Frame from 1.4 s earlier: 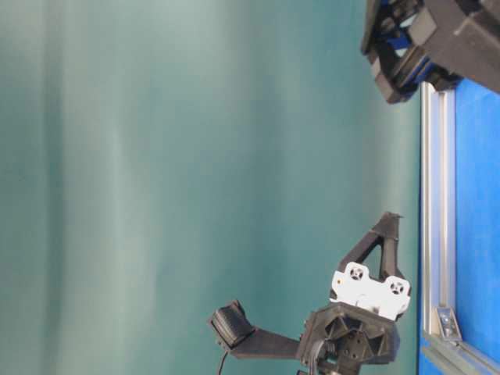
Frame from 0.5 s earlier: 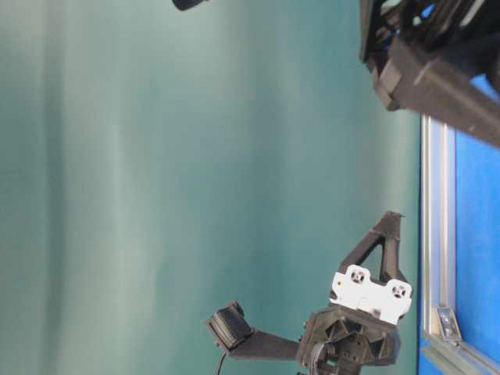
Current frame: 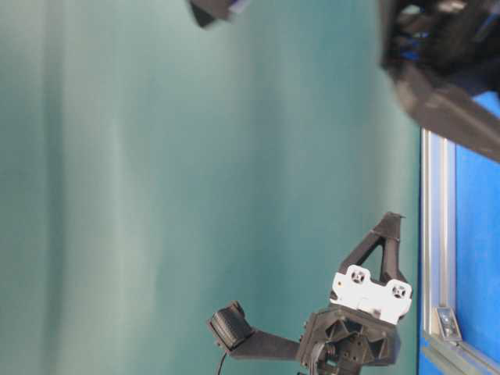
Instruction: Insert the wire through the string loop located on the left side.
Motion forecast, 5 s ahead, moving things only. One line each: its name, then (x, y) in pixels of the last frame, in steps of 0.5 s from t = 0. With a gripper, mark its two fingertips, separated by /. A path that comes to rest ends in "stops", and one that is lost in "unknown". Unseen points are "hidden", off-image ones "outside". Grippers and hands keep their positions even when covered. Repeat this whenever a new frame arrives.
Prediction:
black wire with USB plug: hidden hidden hidden (486, 26) (486, 26) hidden hidden hidden hidden hidden (496, 238)
left gripper: (396, 214)/(393, 213) (397, 215)/(394, 214) (398, 216)/(395, 215) (399, 216)/(396, 216) (400, 218)/(397, 217) (401, 220)/(398, 220) stops

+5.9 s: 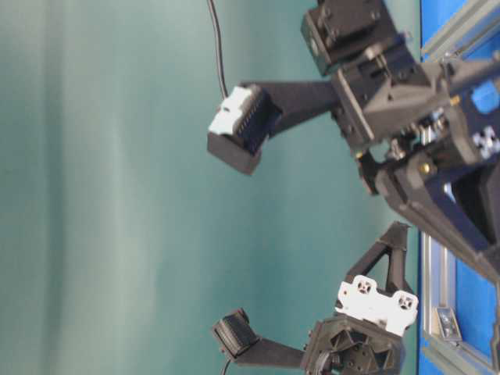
left gripper: (403, 223)/(400, 223) (403, 223)/(400, 223) (403, 223)/(400, 223) (403, 223)/(400, 223) (403, 223)/(400, 223) (403, 223)/(400, 223) (403, 224)/(400, 223) (406, 290)/(403, 288) outside outside outside

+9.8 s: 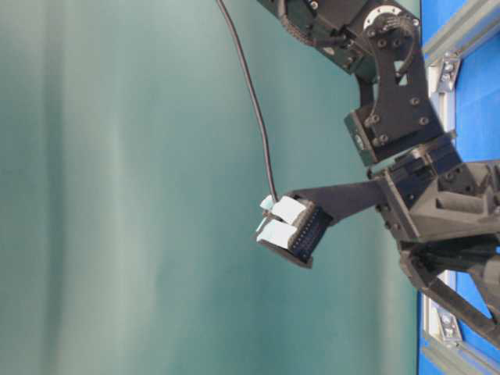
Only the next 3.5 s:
right gripper: outside outside outside outside outside (431, 370)/(423, 370) (362, 367)/(354, 368) (341, 363)/(334, 366)

